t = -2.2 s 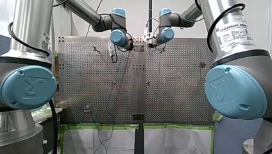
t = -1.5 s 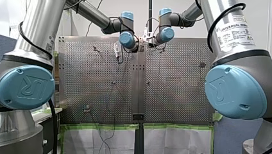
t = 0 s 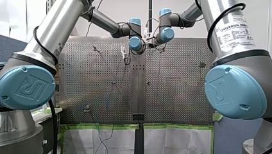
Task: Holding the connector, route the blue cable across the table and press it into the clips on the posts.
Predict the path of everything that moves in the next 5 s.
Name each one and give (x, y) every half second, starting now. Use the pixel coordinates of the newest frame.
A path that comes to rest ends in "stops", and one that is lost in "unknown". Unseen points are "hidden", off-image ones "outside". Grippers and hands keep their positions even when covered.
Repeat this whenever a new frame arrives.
blue cable with connector: (114, 105) (115, 106) (115, 110) (116, 111) (117, 113) (118, 112) (118, 111) (120, 110) (125, 108) (127, 104) (127, 101)
robot's left gripper: (140, 49) (138, 53) (140, 58) (140, 64) (140, 75) (141, 75) (143, 83) (143, 83) (143, 85) (142, 81) (141, 81)
robot's right gripper: (150, 45) (151, 47) (151, 52) (155, 59) (156, 65) (157, 81) (161, 84) (162, 82) (166, 81) (168, 80) (169, 78)

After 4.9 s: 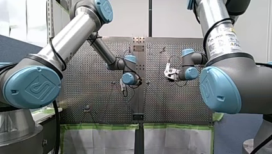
blue cable with connector: (127, 101) (127, 100) (127, 100) (128, 99) (130, 97) (131, 95) (131, 93) (131, 90) stops
robot's left gripper: (141, 81) (141, 83) (140, 82) (141, 84) (142, 80) (145, 82) (154, 76) (160, 79) stops
robot's right gripper: (169, 78) (170, 80) (173, 79) (174, 79) (174, 79) (173, 79) (173, 78) (173, 74) stops

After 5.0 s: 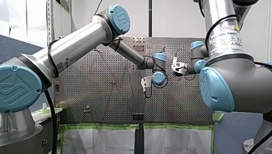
blue cable with connector: (131, 89) (131, 89) (131, 89) (131, 85) (130, 82) (128, 80) (127, 79) (126, 78) (126, 77) (125, 76) (125, 75)
robot's left gripper: (160, 80) (160, 80) (159, 80) (159, 69) (156, 57) (154, 53) (153, 53) (154, 53) (155, 54) (155, 54) (154, 56)
robot's right gripper: (175, 73) (174, 72) (175, 71) (174, 61) (174, 49) (174, 44) (174, 42) (176, 46) (179, 46) (182, 44) (178, 42)

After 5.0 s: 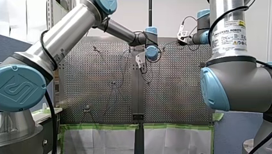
robot's left gripper: (154, 56) (155, 54) (155, 56) (153, 55) (154, 55) (156, 57) (156, 54) (158, 49) (158, 40) (155, 36) (150, 38)
robot's right gripper: (178, 42) (178, 46) (181, 47) (186, 45) (188, 44) (187, 45) (186, 47) stops

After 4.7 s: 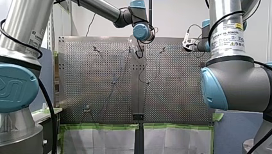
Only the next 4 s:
robot's left gripper: (151, 35) (153, 46) (157, 66) (152, 86) (145, 102) (138, 106) stops

